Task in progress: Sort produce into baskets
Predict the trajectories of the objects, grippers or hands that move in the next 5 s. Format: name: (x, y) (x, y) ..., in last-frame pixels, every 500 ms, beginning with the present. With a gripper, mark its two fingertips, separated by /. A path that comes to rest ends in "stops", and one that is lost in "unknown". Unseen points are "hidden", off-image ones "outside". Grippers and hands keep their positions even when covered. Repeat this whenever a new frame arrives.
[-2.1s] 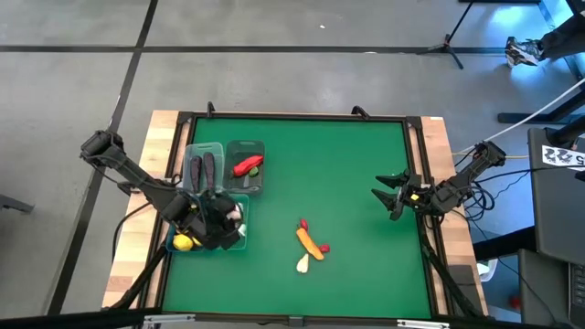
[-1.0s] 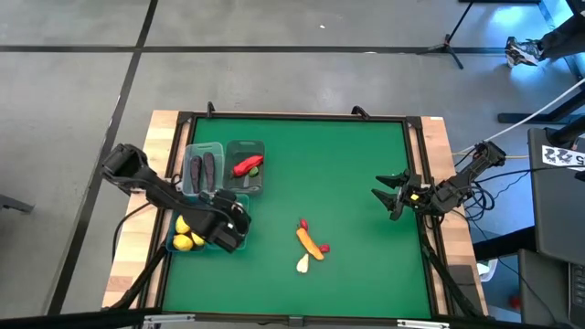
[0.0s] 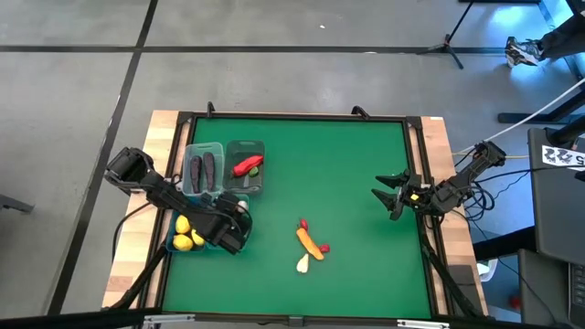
robot's left gripper: (229, 203)/(237, 208) (229, 202)/(237, 209) (228, 205)/(241, 216) (254, 205)/(266, 218) (290, 230)/(296, 248) (306, 244)/(313, 262) (305, 251)/(307, 271) (311, 263)/(308, 283) (310, 263)/(307, 282) (306, 257)/(303, 276) (306, 260)/(304, 273)

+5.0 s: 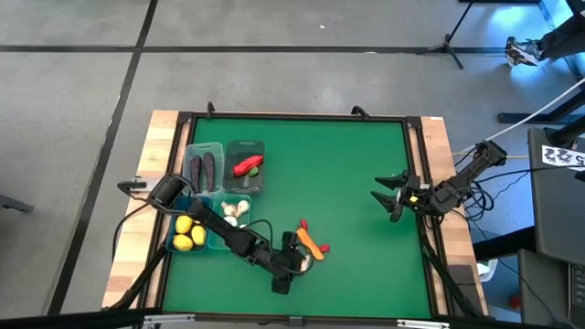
robot's left gripper: (306, 260)/(304, 273) (303, 257)/(301, 269) (277, 240)/(277, 252) (232, 232)/(235, 244) (226, 233)/(230, 244) (220, 232)/(223, 243) (219, 231)/(222, 242) (221, 227)/(223, 238) stops

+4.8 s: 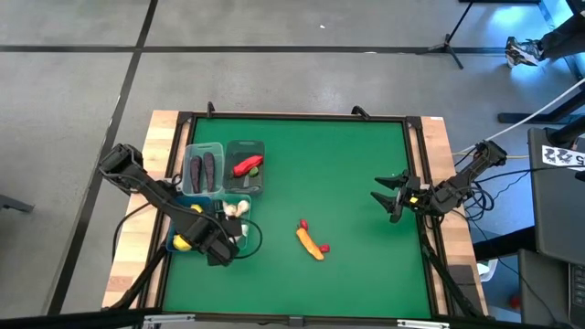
long orange pepper: (309, 244) (309, 244) (309, 244) (309, 244) (309, 244) (309, 244) (309, 244) (309, 244) (310, 245) (313, 240) (301, 216)
robot's left gripper: (224, 225)/(225, 237) (227, 226)/(229, 238) (229, 227)/(230, 239) (239, 225)/(242, 243) (302, 223)/(299, 244) (314, 232)/(306, 249) (316, 235)/(307, 251) (313, 237)/(304, 252) (313, 238)/(306, 249) (313, 237)/(310, 245) (306, 219)/(306, 229)

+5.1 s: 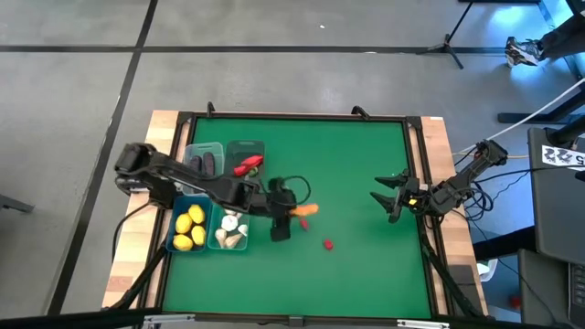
long orange pepper: (298, 210) (256, 160) (251, 169) (248, 174) stops
robot's left gripper: (299, 209)/(299, 218) (253, 158)/(260, 163) (240, 157)/(248, 160) (246, 164)/(259, 171) (291, 186)/(296, 202) (304, 207)/(304, 224) (308, 214)/(305, 230) (309, 218)/(306, 233) (309, 219)/(306, 233) (308, 221)/(307, 229) (300, 204)/(301, 212)

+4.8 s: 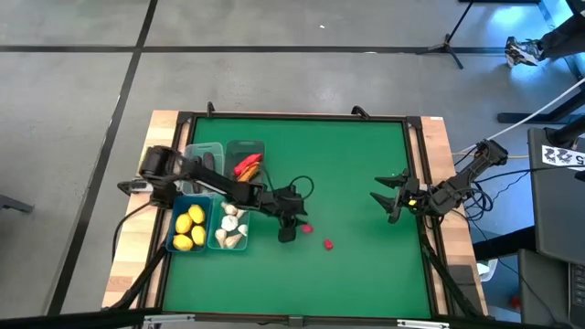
robot's left gripper: (308, 217)/(308, 225) (302, 205)/(302, 214) (307, 215)/(307, 229) (310, 225)/(310, 241) (309, 225)/(309, 238) (309, 227)/(309, 234) (310, 228)/(310, 233) (291, 188)/(293, 192) (246, 161)/(251, 163) (242, 157)/(254, 165) (290, 181)/(295, 194)

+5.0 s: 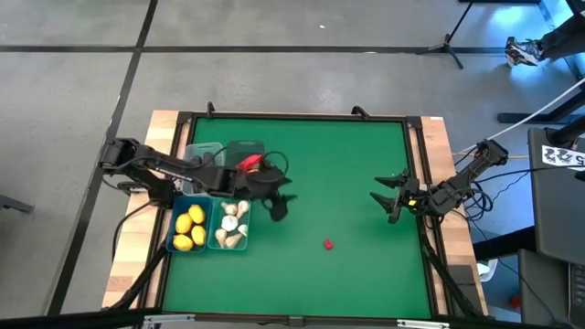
small red radish: (328, 244) (328, 244) (328, 244) (328, 244) (329, 244) (329, 245) (330, 242) (317, 216) (295, 190) hidden hidden
robot's left gripper: (290, 181)/(295, 194) (319, 214)/(317, 230) (335, 234)/(331, 248) (331, 238)/(327, 251) (331, 240)/(327, 253) (329, 245)/(328, 250) (331, 241)/(330, 245) (325, 219)/(325, 223) (271, 173)/(274, 177) (242, 164)/(245, 166) (239, 160)/(249, 167)

